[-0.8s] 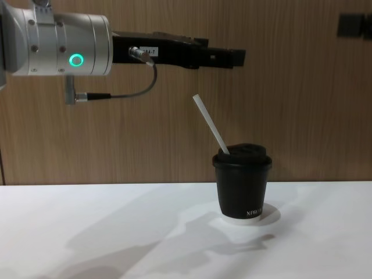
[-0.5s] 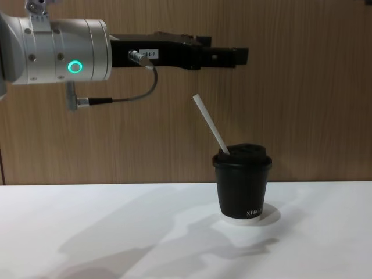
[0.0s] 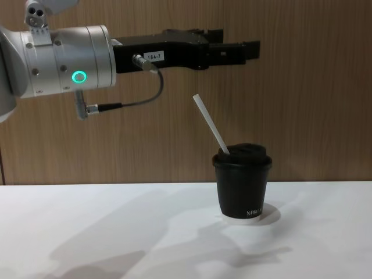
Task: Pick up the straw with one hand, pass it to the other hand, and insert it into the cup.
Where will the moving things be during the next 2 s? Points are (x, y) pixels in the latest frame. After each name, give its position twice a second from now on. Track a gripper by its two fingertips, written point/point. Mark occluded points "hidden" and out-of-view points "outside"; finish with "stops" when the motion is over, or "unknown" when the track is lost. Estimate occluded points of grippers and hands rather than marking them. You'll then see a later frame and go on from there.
left gripper: (258, 49)/(221, 36) (266, 47)/(230, 35) (268, 46)/(231, 35) (270, 46)/(233, 35) (273, 45)/(235, 35)

